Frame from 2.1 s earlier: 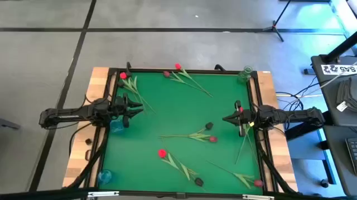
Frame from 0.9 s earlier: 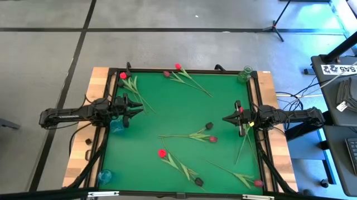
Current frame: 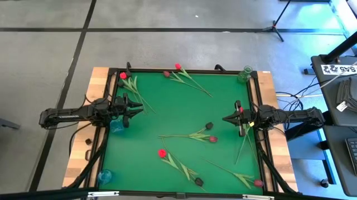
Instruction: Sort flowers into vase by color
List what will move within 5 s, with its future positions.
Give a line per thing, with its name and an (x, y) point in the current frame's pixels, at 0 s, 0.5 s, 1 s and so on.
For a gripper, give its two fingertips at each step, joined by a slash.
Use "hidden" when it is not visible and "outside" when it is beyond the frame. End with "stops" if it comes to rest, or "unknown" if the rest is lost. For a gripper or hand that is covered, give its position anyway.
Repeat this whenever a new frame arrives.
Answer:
robot's left gripper: (143, 105)/(143, 110) (143, 105)/(143, 110) (143, 105)/(143, 110) (143, 105)/(143, 110) (137, 104)/(135, 108) (144, 112)/(142, 116) (147, 96)/(150, 97) (138, 100)/(142, 100) (140, 100)/(144, 100) (138, 98)/(142, 97) (138, 99)/(141, 99)
robot's right gripper: (222, 119)/(222, 119) (223, 118)/(223, 118) (224, 121)/(224, 121) (224, 118)/(224, 118) (214, 119)/(214, 119) (203, 122)/(203, 122) (202, 121)/(203, 117) (207, 131)/(208, 126) (210, 132)/(212, 128) stops

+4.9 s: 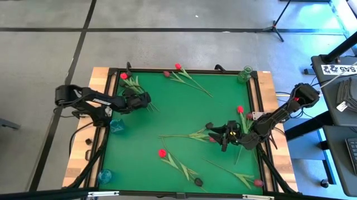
black tulip: (137, 95) (140, 99) (146, 104) (146, 107) (145, 109) (145, 109) (145, 109) (145, 109) (144, 108) stops
red tulip: (135, 90) (137, 96) (142, 102) stops
black tulip: (140, 91) (148, 91) (156, 94) (159, 93) stops
robot's left gripper: (138, 99)/(141, 98) (139, 105)/(139, 105) (138, 106)/(138, 106) (135, 95)/(135, 95) (135, 99)/(136, 99) (130, 104)/(134, 105) (134, 103)/(138, 101) (132, 104)/(136, 102) (131, 99)/(134, 97) (132, 98)/(135, 96) (144, 89)/(144, 89)

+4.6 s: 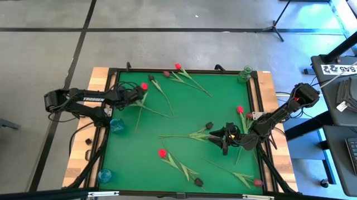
black tulip: (143, 107) (146, 106) (148, 106) (150, 105) (159, 124) (161, 131) (161, 131) (160, 127) (141, 115) (122, 105) (119, 103)
robot's left gripper: (133, 97)/(135, 95) (147, 86)/(147, 86) (146, 89)/(146, 89) (152, 103)/(152, 103) (168, 118)/(168, 118) (167, 118)/(170, 121) (168, 120)/(170, 124) (169, 119)/(169, 119) (151, 105)/(151, 105) (131, 96)/(131, 96) (125, 92)/(125, 92)
robot's right gripper: (208, 139)/(209, 134) (208, 139)/(209, 134) (208, 134)/(210, 130) (191, 129)/(193, 122) (185, 129)/(188, 122) stops

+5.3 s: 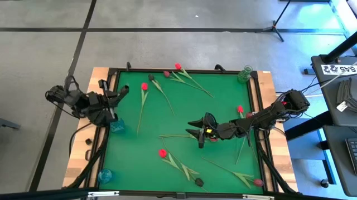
black tulip: (118, 103) (118, 106) (119, 108) (119, 110) (118, 112) stops
robot's left gripper: (127, 94)/(127, 94) (131, 98)/(131, 99) (127, 99)/(127, 99) (126, 106)/(126, 107) (125, 104)/(125, 106) (122, 104)/(123, 108) (122, 107)/(121, 113) (123, 107)/(123, 112) (123, 108)/(123, 114) (124, 110)/(124, 116) (124, 111)/(124, 114)

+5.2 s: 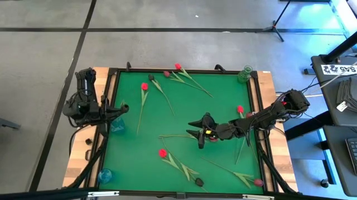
robot's left gripper: (124, 111)/(124, 112) (123, 105)/(124, 112) (122, 104)/(122, 112) (123, 107)/(122, 111) (123, 107)/(122, 113) (126, 114)/(127, 123) (132, 113)/(133, 121) (133, 112)/(133, 121) (135, 116)/(134, 124) (138, 113)/(138, 121) (138, 112)/(139, 120)

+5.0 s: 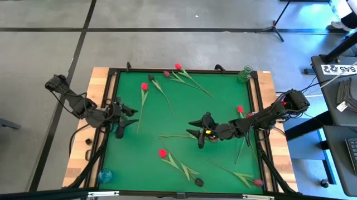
red tulip: (142, 104) (142, 104) (142, 104) (142, 104) (142, 104) (142, 104) (142, 104) (142, 104) (137, 125) (130, 149) (130, 149)
black tulip: (161, 92) (161, 92) (161, 92) (161, 92) (161, 92) (161, 92) (161, 92) (162, 93) (157, 98) (151, 102) (141, 88)
robot's left gripper: (138, 112)/(139, 120) (138, 112)/(139, 120) (138, 111)/(139, 121) (136, 104)/(137, 117) (127, 87)/(131, 100) (112, 73)/(115, 82) (113, 75)/(115, 84) (115, 78)/(117, 86) (116, 80)/(118, 89) (116, 80)/(118, 89) (119, 87)/(119, 98)
robot's right gripper: (186, 130)/(189, 123) (186, 130)/(189, 124) (186, 130)/(189, 124) (186, 130)/(189, 124) (179, 118)/(183, 112) (161, 100)/(165, 96) (155, 90)/(160, 87) (162, 99)/(167, 95) (165, 106)/(165, 105) (161, 108)/(161, 108) (160, 97)/(160, 97)

